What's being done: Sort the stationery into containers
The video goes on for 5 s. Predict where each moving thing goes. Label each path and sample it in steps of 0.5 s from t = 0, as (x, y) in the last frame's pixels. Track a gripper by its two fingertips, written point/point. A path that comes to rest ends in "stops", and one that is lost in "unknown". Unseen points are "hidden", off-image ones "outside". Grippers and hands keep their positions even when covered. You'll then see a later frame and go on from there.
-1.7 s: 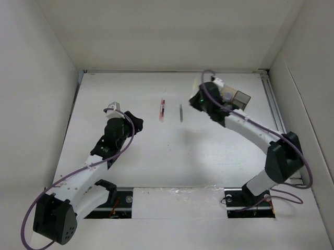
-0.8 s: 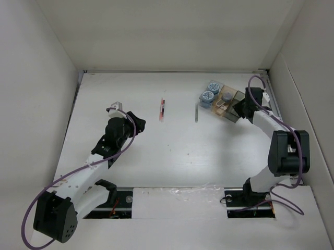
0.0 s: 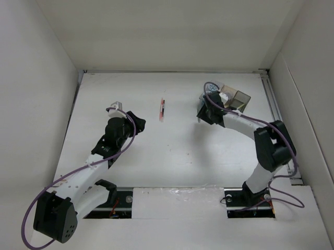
grey-green pen: (199, 113) hidden hidden (220, 90) (229, 101) (235, 109) stops
robot's right gripper: (199, 115)/(204, 118) (196, 116)/(201, 118) (195, 117)/(196, 118) (215, 91)/(216, 92) (236, 103)/(237, 104) (234, 105)/(237, 108) (212, 98)/(212, 98) (160, 113)/(162, 114) (164, 116)/(167, 116) stops

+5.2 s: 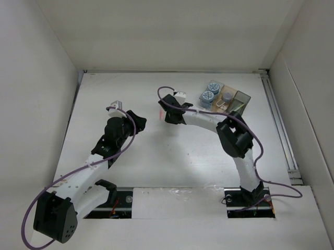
orange pen: (161, 109) (160, 109) (160, 109) (160, 109) (160, 109) hidden (182, 108) (220, 97) hidden hidden (237, 109)
robot's right gripper: (170, 119)/(172, 119) (231, 101)/(232, 103) (233, 107)/(234, 108) (233, 103)/(237, 108) (178, 100)/(180, 101) (158, 114)/(163, 115) (166, 117)/(167, 117) (229, 95)/(229, 96) (235, 106)/(235, 106) (234, 104)/(236, 108) (232, 96)/(238, 104)

